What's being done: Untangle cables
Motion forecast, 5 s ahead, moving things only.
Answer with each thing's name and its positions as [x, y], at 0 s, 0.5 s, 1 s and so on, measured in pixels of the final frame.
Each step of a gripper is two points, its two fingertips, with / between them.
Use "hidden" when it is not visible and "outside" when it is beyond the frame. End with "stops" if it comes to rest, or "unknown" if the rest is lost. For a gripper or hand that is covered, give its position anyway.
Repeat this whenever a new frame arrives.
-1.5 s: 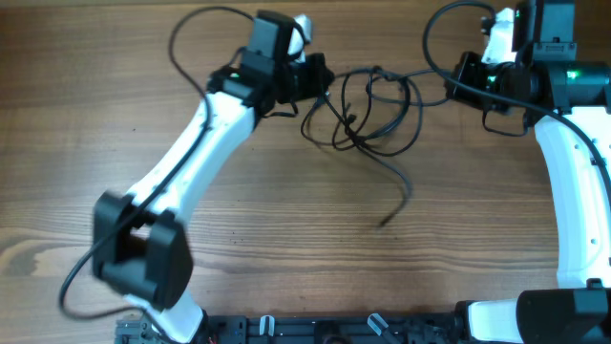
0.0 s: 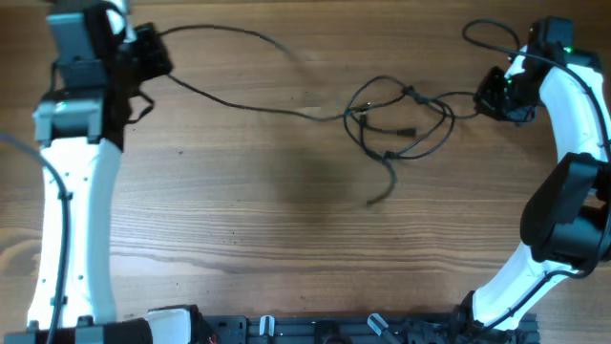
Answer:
black cable 1: [263, 84] [234, 78] [206, 73] [254, 94] [290, 108] [305, 122] [385, 90] [465, 59] [511, 57] [535, 75] [559, 94]
black cable 2: [412, 115] [383, 113] [354, 111] stops
black cable 3: [396, 134] [368, 136] [341, 137] [335, 136] stops
robot's left gripper: [153, 38]/[153, 38] [180, 8]/[180, 8] outside [218, 30]/[218, 30] [270, 48]/[271, 48] [296, 62]/[298, 63] [277, 54]/[312, 64] [263, 57]/[303, 62] stops
robot's right gripper: [477, 107]/[477, 108] [450, 97]/[456, 101] [368, 114]/[375, 115] [348, 68]/[371, 68] [329, 76]/[339, 49] [295, 75]/[295, 69] [299, 45]/[299, 44] outside outside outside [607, 39]/outside

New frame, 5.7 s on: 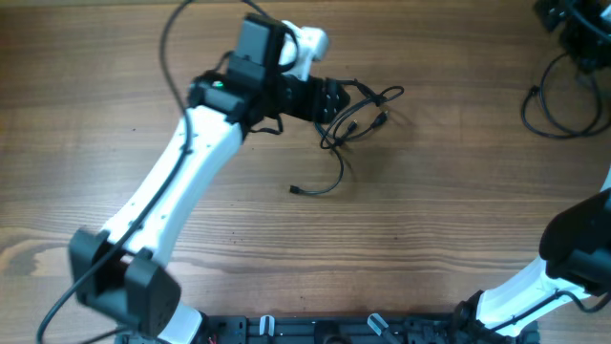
black cable 2: [353, 108] [353, 108] [351, 103] [355, 75] [357, 54] [357, 47] [355, 41] [358, 38] [365, 41] [367, 63] [366, 88]
black cable 3: [335, 136] [335, 136] [335, 132] [339, 104] [341, 88] [345, 86] [352, 81] [352, 70] [355, 59] [352, 71] [346, 93]
robot's left gripper: [317, 91]/[348, 101] [339, 104]/[359, 115] [343, 105]/[343, 105] [336, 67]/[336, 67] [352, 45]/[352, 45] [354, 11]/[354, 11] outside outside [350, 19]/[350, 19] [325, 80]/[325, 80] [273, 108]/[276, 107]
robot's right gripper: [534, 6]/[560, 35] [519, 38]/[542, 57] [483, 39]/[500, 48] [425, 44]/[441, 46] [401, 42]/[418, 40] [374, 43]/[391, 44] [345, 43]/[359, 49] [351, 35]/[356, 37] [395, 25]/[395, 25] [431, 39]/[431, 39] [422, 68]/[422, 68]

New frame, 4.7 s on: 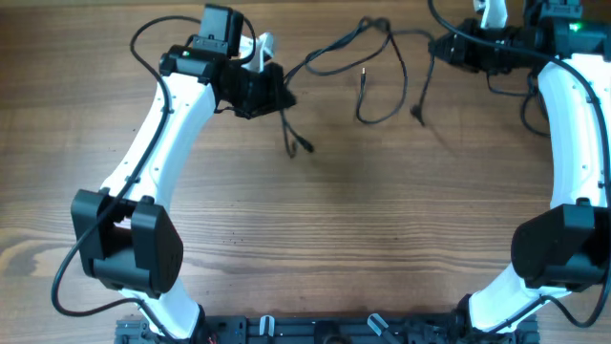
black cable 2: [363, 73] [368, 97] [377, 105] [387, 112] [393, 117] [393, 118] [393, 118] [393, 116] [390, 105] [383, 96] [376, 83]
black cable 3: [346, 80] [346, 101] [357, 107] [369, 113] [376, 117] [376, 118] [376, 118] [374, 117] [361, 112] [335, 108] [336, 97]
robot's left gripper: [291, 101]/[291, 101] [266, 121]/[280, 119] [267, 92]/[301, 91] [334, 78]/[363, 79] [369, 103]/[390, 117] [374, 100]/[390, 122] [374, 101]/[386, 118] [379, 115]/[379, 115] [350, 106]/[351, 106] [320, 84]/[320, 84] [334, 78]/[334, 78]
robot's right gripper: [430, 50]/[430, 50] [417, 81]/[418, 81] [411, 105]/[411, 105] [411, 104]/[412, 104] [411, 104]/[412, 104] [412, 103]/[412, 103] [411, 101]/[412, 101] [411, 100]/[411, 100] [438, 72]/[439, 73] [460, 82]/[460, 82] [425, 70]/[448, 78]

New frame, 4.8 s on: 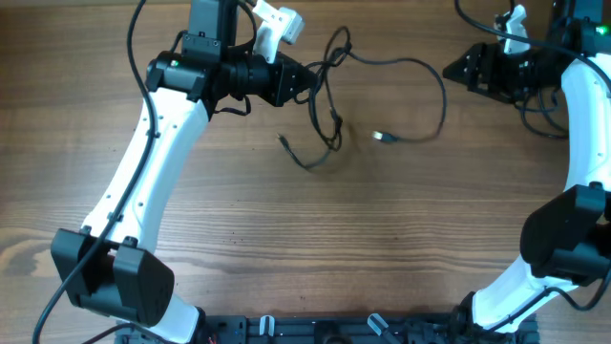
black cable 2: [370, 90] [384, 72] [366, 61] [368, 70] [370, 65] [369, 55] [368, 46] [378, 61] [388, 77] [370, 67] [346, 50]
black cable 3: [320, 103] [360, 87] [344, 87] [346, 91] [349, 82] [350, 71] [351, 59] [359, 71] [367, 84] [346, 77] [319, 66]
robot's left gripper: [316, 78]/[317, 78] [352, 52]/[353, 52] [344, 44]/[344, 44] [345, 73]/[345, 73] [343, 81]/[343, 81] [355, 85]/[355, 85] [354, 94]/[354, 94] [337, 93]/[337, 93] [339, 64]/[339, 64] [336, 38]/[337, 38] [292, 36]/[292, 36]
robot's right gripper: [442, 73]/[465, 84] [395, 65]/[414, 68] [366, 60]/[381, 59] [364, 43]/[382, 49] [360, 38]/[375, 50] [350, 41]/[364, 51] [353, 12]/[354, 13] [388, 28]/[389, 29] [415, 62]/[416, 63] [420, 71]/[421, 72] [445, 62]/[464, 71]

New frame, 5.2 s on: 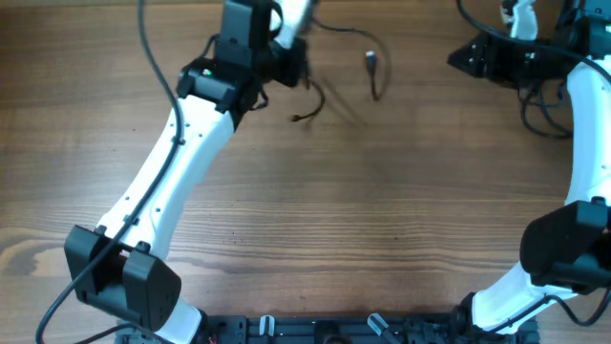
black cable 2: [336, 43] [391, 113] [388, 161] [378, 187] [378, 187] [378, 187] [376, 174] [372, 140] [363, 122] [339, 118] [339, 118]
black cable 3: [307, 62] [352, 112] [330, 152] [330, 182] [330, 182] [330, 182] [328, 165] [321, 124] [315, 109] [296, 107] [296, 107]
robot's left gripper: [300, 43]/[300, 43] [330, 99]/[341, 125] [273, 105]/[319, 113] [244, 158]/[284, 141] [275, 189]/[298, 193] [284, 202]/[301, 212] [286, 212]/[297, 219] [299, 134]/[299, 134] [290, 103]/[291, 103] [271, 94]/[271, 94] [271, 94]/[271, 94]
robot's right gripper: [447, 60]/[468, 66] [433, 42]/[448, 50] [434, 44]/[452, 54] [435, 46]/[455, 57] [436, 48]/[457, 59] [433, 50]/[454, 61] [433, 51]/[454, 62] [402, 55]/[422, 60] [331, 81]/[346, 69] [295, 109]/[306, 92] [293, 109]/[297, 101]

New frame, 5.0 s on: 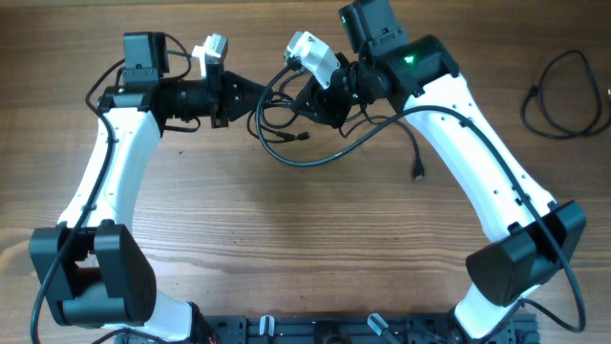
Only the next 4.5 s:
black cable 2: [339, 118] [320, 121] [302, 123] [289, 129] [300, 137] [292, 132] [291, 136] [278, 138] [273, 138] [273, 140]
black cable 3: [296, 107] [299, 91] [303, 75] [317, 69] [352, 98] [386, 100] [356, 114] [322, 113] [303, 111] [300, 111]
robot's left gripper: [271, 94]/[271, 94] [271, 94]/[271, 94] [251, 101]/[251, 101] [228, 120]/[228, 120] [241, 85]/[241, 85] [236, 74]/[236, 73] [242, 79]/[242, 79] [216, 91]/[216, 91] [210, 94]/[210, 94] [210, 95]/[210, 95]
robot's right gripper: [293, 109]/[297, 101] [295, 106]/[296, 105] [299, 98]/[300, 97] [396, 33]/[397, 33] [424, 85]/[425, 85] [497, 99]/[498, 100] [382, 99]/[401, 97] [325, 123]/[340, 105] [313, 131]/[320, 105] [309, 135]/[311, 110]

